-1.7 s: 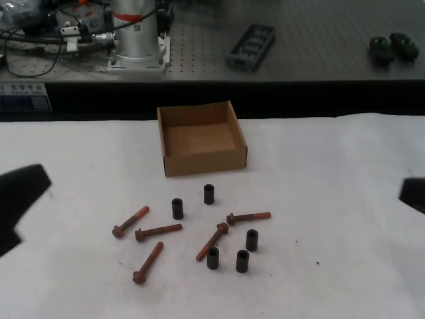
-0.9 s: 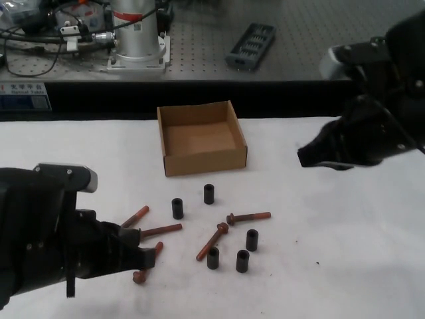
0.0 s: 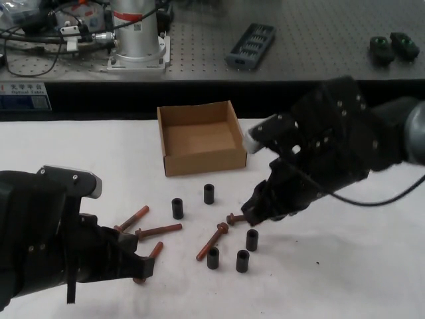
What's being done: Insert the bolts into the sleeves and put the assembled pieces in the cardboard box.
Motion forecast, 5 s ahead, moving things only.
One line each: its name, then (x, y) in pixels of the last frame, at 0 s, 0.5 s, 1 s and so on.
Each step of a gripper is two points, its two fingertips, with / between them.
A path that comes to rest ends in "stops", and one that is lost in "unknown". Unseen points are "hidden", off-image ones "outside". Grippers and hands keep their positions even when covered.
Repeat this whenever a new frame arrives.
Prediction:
black cylindrical sleeve: (252, 241) (252, 241) (252, 241) (252, 241) (252, 241) (252, 241) hidden hidden hidden (330, 223) (330, 221)
left gripper: (134, 249)/(135, 237) (134, 249)/(135, 238) (134, 249)/(135, 238) (134, 249)/(135, 238) (134, 249)/(135, 238) (134, 249)/(135, 238) (133, 252)/(134, 240) (132, 256)/(133, 244) (142, 246)/(132, 242) (151, 237)/(131, 239) (146, 261)/(130, 257)
right gripper: (250, 223)/(244, 210) (249, 238)/(242, 219) (248, 248)/(242, 227) (249, 251)/(242, 235) (250, 251)/(242, 237) (251, 249)/(243, 238) (256, 243)/(249, 233) (263, 233)/(258, 223) (286, 231)/(290, 219) (308, 229)/(323, 215) (308, 228)/(323, 213)

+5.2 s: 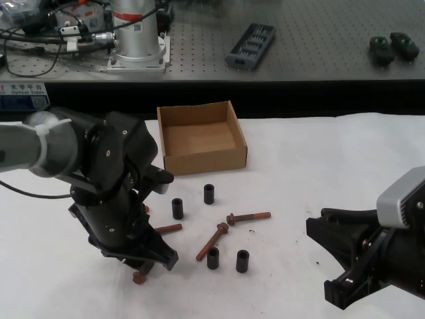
rusty flange bolt: (147, 264) (147, 264) (145, 266) (140, 274) (151, 249) hidden hidden hidden hidden (147, 306) (147, 306)
left gripper: (147, 271)/(131, 265) (151, 280)/(136, 272) (148, 282)/(135, 274) (138, 288)/(129, 281) (142, 270)/(139, 262) (127, 318)/(130, 318) (131, 318)/(136, 313) (128, 318)/(135, 309) (121, 311)/(126, 300) (133, 263)/(133, 245) (145, 214)/(143, 196)

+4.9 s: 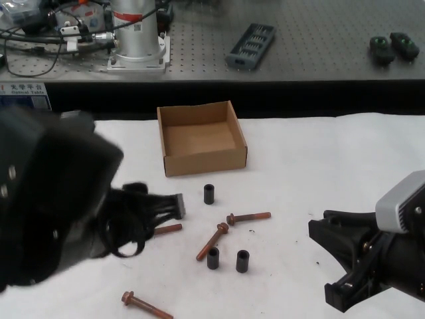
rusty flange bolt: (147, 306) (147, 306) (147, 306) (147, 306) (147, 306) (153, 302) (157, 301) (157, 296) (150, 253) (141, 265) (129, 266)
black cylindrical sleeve: (333, 223) (333, 223) (333, 223) (333, 223) (333, 223) (333, 223) (333, 223) (333, 223) (333, 223) (326, 232) (328, 229)
left gripper: (143, 203)/(141, 185) (150, 259)/(152, 239) (153, 292)/(158, 271) (153, 294)/(157, 275) (150, 302)/(155, 283) (146, 304)/(152, 292) (150, 299)/(157, 290) (156, 290)/(159, 280) (154, 251)/(153, 239) (149, 262)/(145, 250) (139, 260)/(133, 251)
right gripper: (311, 229)/(325, 215) (311, 229)/(325, 215) (311, 229)/(325, 215) (311, 229)/(325, 215) (311, 229)/(325, 215) (311, 229)/(325, 215) (311, 229)/(325, 215) (311, 229)/(325, 215) (310, 228)/(325, 214) (301, 237)/(315, 221) (303, 233)/(317, 217)

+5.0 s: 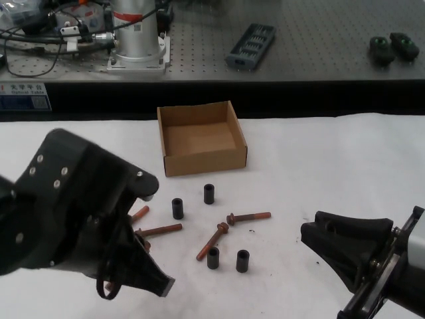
rusty flange bolt: (129, 266) hidden hidden hidden hidden hidden (151, 239) (150, 224) (141, 245) (140, 259) (144, 259)
black cylindrical sleeve: (328, 229) (328, 229) (328, 229) (328, 229) (328, 229) (328, 229) (318, 235) (290, 260) hidden hidden hidden
left gripper: (139, 260)/(133, 251) (118, 308)/(112, 300) (114, 318)/(107, 310) (118, 318)/(109, 312) (122, 318)/(113, 314) (135, 292)/(129, 285) (161, 237)/(155, 225) (162, 224)/(155, 211) (155, 249)/(145, 231) (156, 263)/(144, 243) (160, 262)/(148, 245)
right gripper: (303, 233)/(317, 217) (303, 233)/(317, 217) (303, 233)/(317, 217) (303, 233)/(317, 217) (303, 233)/(317, 217) (303, 233)/(317, 217) (293, 239)/(306, 223) (266, 263)/(276, 246) (232, 301)/(241, 291) (225, 308)/(234, 301) (238, 290)/(247, 279)

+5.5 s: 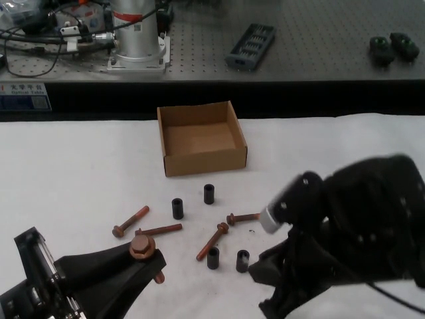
rusty flange bolt: (147, 259) (147, 258) (147, 258) (147, 258) (147, 259) (147, 259) (143, 254) (137, 247) (146, 257) (161, 278) (171, 296)
black cylindrical sleeve: hidden hidden hidden hidden hidden hidden hidden (216, 279) (224, 292) (224, 300) (220, 307)
left gripper: (163, 261)/(153, 247) (163, 261)/(153, 246) (163, 261)/(153, 246) (163, 261)/(153, 246) (163, 261)/(153, 247) (163, 262)/(153, 247) (158, 256)/(147, 241) (152, 249)/(141, 234) (162, 262)/(150, 244) (177, 288)/(166, 267) (187, 307)/(176, 283)
right gripper: (250, 272)/(260, 258) (285, 302)/(290, 290) (304, 318)/(306, 306) (301, 315)/(303, 299) (299, 314)/(302, 299) (298, 313)/(301, 300) (263, 305)/(266, 290) (220, 294)/(223, 279) (215, 306)/(220, 283) (215, 315)/(219, 289) (212, 317)/(215, 297)

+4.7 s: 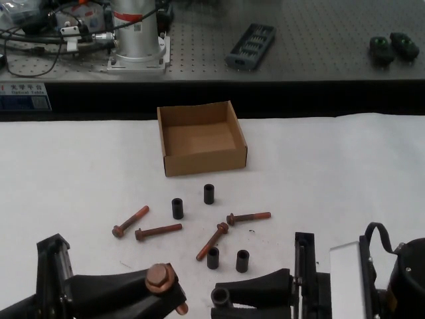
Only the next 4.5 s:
rusty flange bolt: (167, 288) (174, 301) (184, 307) (191, 318) (194, 318) (205, 314) (206, 274) (208, 233) (211, 215) (213, 206)
black cylindrical sleeve: (222, 300) (219, 312) hidden hidden hidden hidden hidden (226, 262) (224, 258) (222, 253)
left gripper: (183, 298)/(171, 276) (190, 312)/(179, 288) (200, 318)/(191, 292) (206, 318)/(201, 309) (209, 318)/(204, 312) (219, 318)/(212, 304) (221, 278)/(212, 262) (222, 236)/(213, 220) (224, 219)/(215, 203) (225, 209)/(216, 195)
right gripper: (212, 315)/(217, 289) (212, 318)/(213, 302) (212, 318)/(211, 315) (218, 318)/(216, 318) (218, 318)/(216, 318) (219, 318)/(216, 318) (219, 300)/(219, 289) (219, 282)/(221, 259) (217, 273)/(220, 249) (216, 269)/(218, 245)

